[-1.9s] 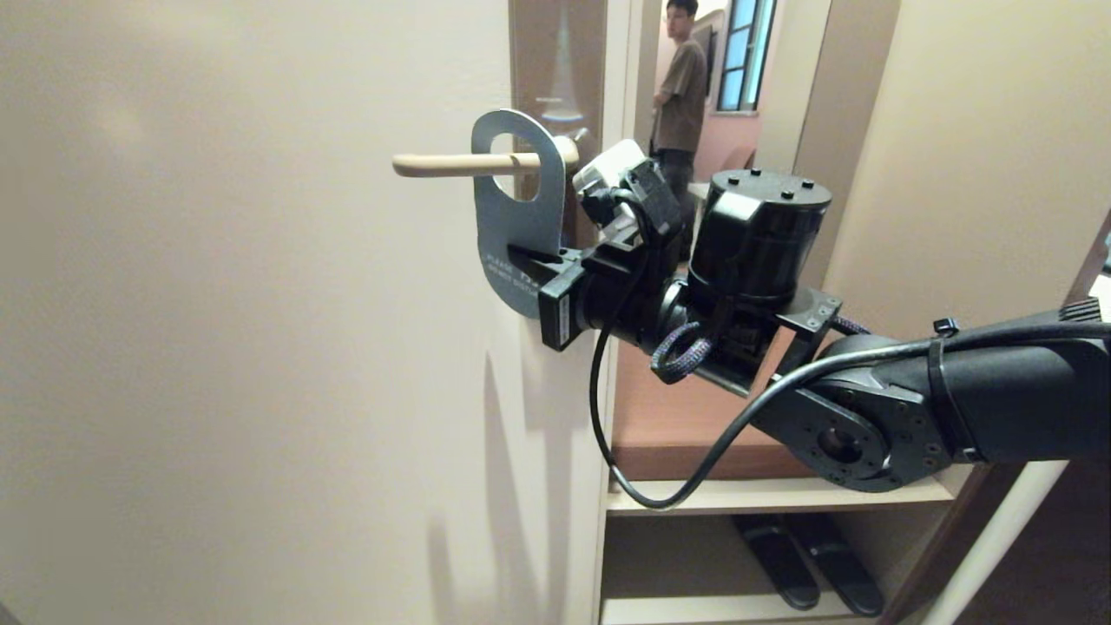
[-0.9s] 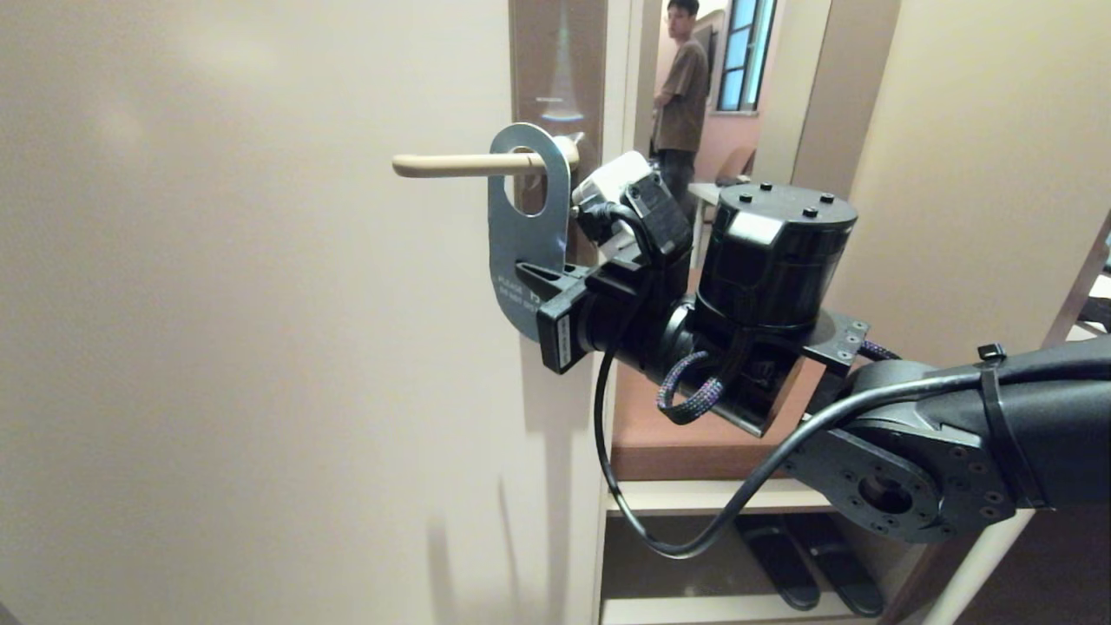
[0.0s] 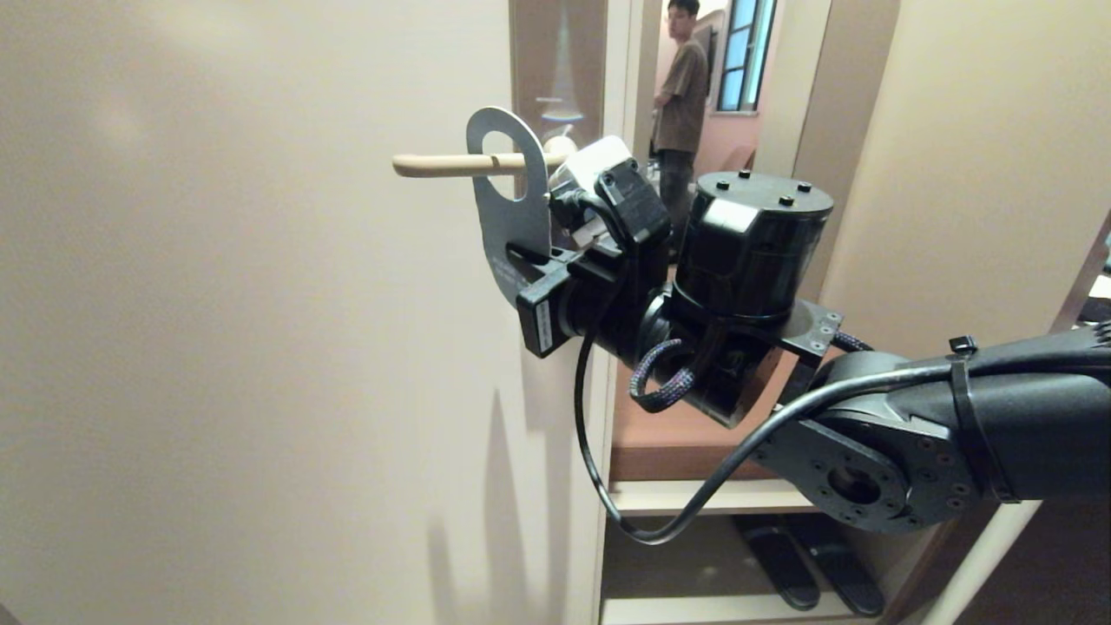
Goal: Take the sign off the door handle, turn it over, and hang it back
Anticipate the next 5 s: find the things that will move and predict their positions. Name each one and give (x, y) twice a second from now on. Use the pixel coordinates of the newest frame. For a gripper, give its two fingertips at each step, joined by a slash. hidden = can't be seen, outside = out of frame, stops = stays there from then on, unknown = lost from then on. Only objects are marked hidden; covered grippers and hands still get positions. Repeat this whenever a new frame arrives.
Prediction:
blue do-not-disturb sign: (510, 212) (497, 207) (483, 207) (470, 207) (458, 207) (444, 197) (432, 198) (418, 203) (404, 206) (398, 218) (384, 248)
robot's right gripper: (510, 237)/(512, 236) (498, 233)/(500, 232) (485, 229)/(488, 228) (474, 222)/(476, 221) (471, 220)/(473, 219) (452, 218)/(455, 217) (439, 220)/(441, 219) (422, 229)/(424, 228) (410, 227)/(413, 226) (401, 238)/(404, 237) (387, 266)/(390, 264)

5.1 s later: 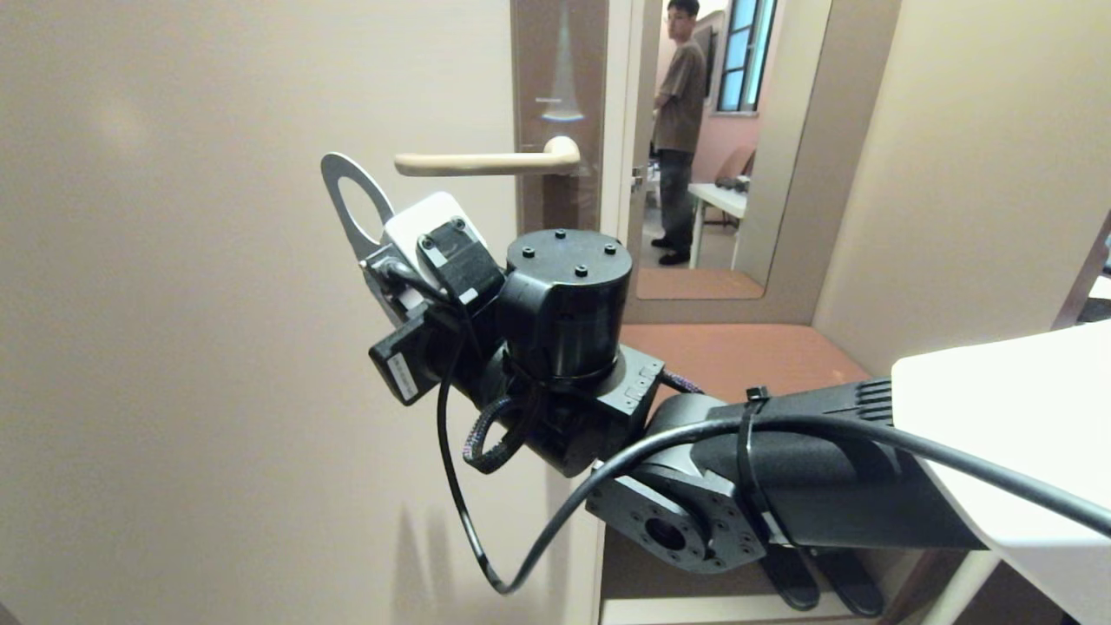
blue do-not-disturb sign: (382, 252) (421, 293) (476, 323) (556, 336) (635, 349) (725, 360) (816, 404) (887, 433) (939, 469) (999, 525) (1070, 531)
robot's right gripper: (387, 274)/(390, 273) (423, 313)/(426, 312) (471, 350)/(473, 347) (540, 376)/(542, 373) (612, 385)/(615, 382) (689, 391)/(691, 388) (762, 435)/(764, 432) (818, 462)/(820, 458) (867, 492)/(868, 488) (930, 532)/(931, 529) (1007, 520)/(1009, 518)

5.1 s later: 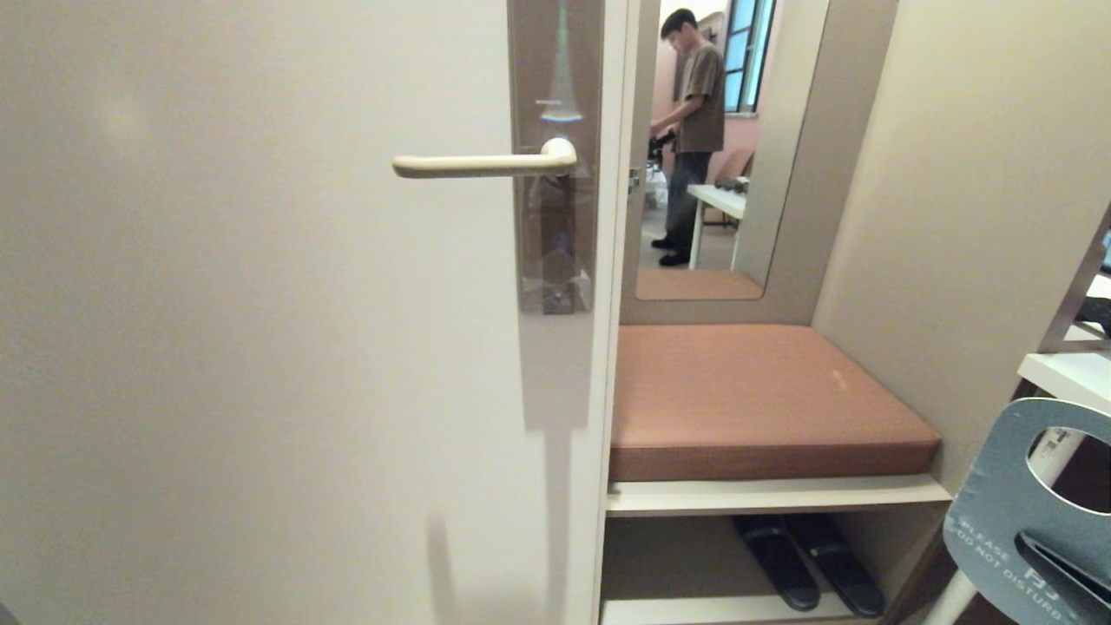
blue do-not-disturb sign: (1080, 531) (1090, 581) (1096, 613) stops
robot's right gripper: (1020, 528)/(1022, 526) (1085, 621)/(1088, 620) outside outside stops

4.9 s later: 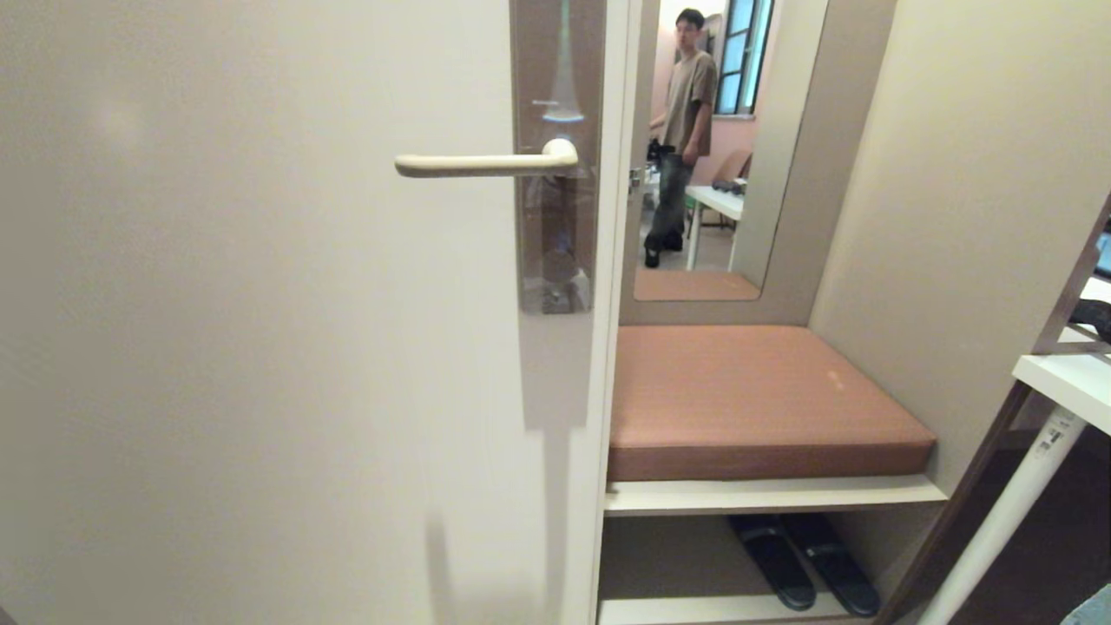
robot's left gripper: outside outside outside outside outside outside (16, 428)/(19, 428) (119, 419)/(121, 420) (189, 411)/(191, 412) (335, 363)/(337, 364) (450, 340)/(452, 341)

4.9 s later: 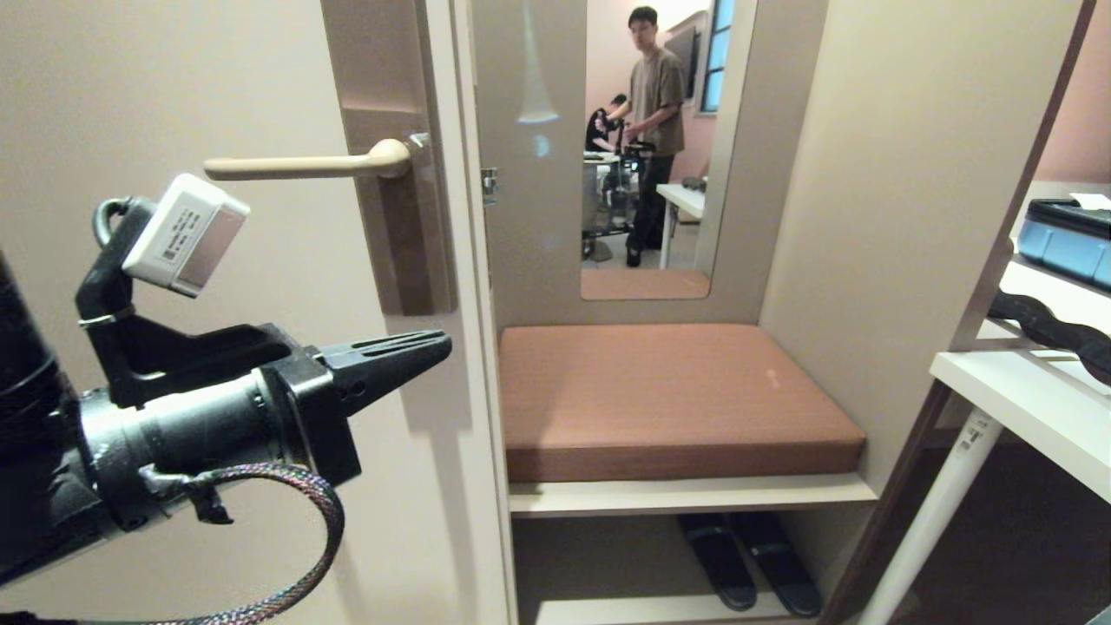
blue do-not-disturb sign: (1094, 613) (1104, 602) (1101, 405) (1038, 220) (974, 181) (957, 199) (963, 243) (970, 259) (961, 264) (953, 268) (944, 273)
robot's left gripper: (440, 340)/(442, 341) (515, 349)/(517, 350) (565, 354)/(566, 355) (628, 352)/(630, 353) (689, 333)/(692, 334) (714, 341)/(716, 343) (719, 342)/(721, 343) (703, 381)/(716, 390) (687, 344)/(758, 390) (713, 361)/(815, 434) (736, 372)/(859, 461)
robot's right gripper: outside outside outside (1008, 253)/(1009, 252) (922, 227)/(922, 225) (909, 255)/(908, 253) (915, 303)/(914, 301) (920, 313)/(918, 311) (912, 320)/(911, 318) (908, 325)/(907, 322) (889, 328)/(886, 326)

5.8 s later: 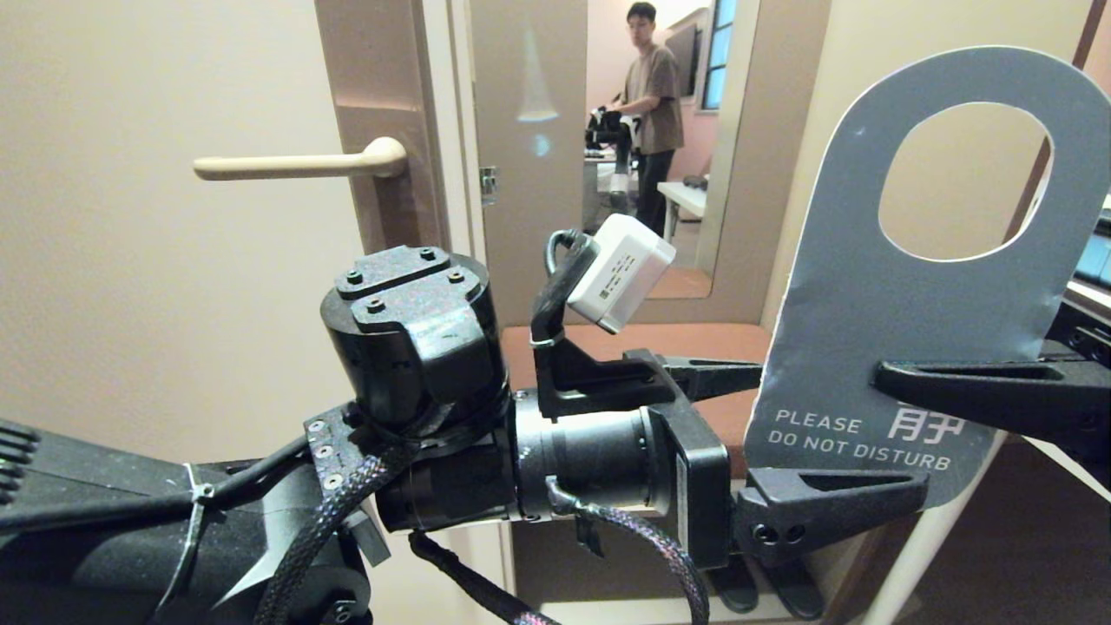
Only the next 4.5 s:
blue do-not-disturb sign: (929, 281) (938, 287) (947, 293) (960, 286) (954, 286) (908, 285) (795, 276) (727, 260) (631, 242) (530, 217)
robot's left gripper: (765, 372)/(905, 473) (796, 381)/(956, 502) (820, 400)/(938, 491) (874, 440)/(878, 443) (872, 437)/(876, 441) (865, 434)/(869, 437) (787, 406)/(791, 409) (739, 406)/(742, 409) (650, 400)/(653, 403) (563, 368)/(565, 370)
robot's right gripper: (871, 357)/(868, 354) (877, 366)/(874, 363) (893, 376)/(889, 372) (894, 379)/(891, 375) (909, 400)/(884, 371) (958, 476)/(860, 355) (989, 537)/(874, 371) (977, 536)/(887, 374) (934, 453)/(933, 446) (1027, 500)/(1028, 499)

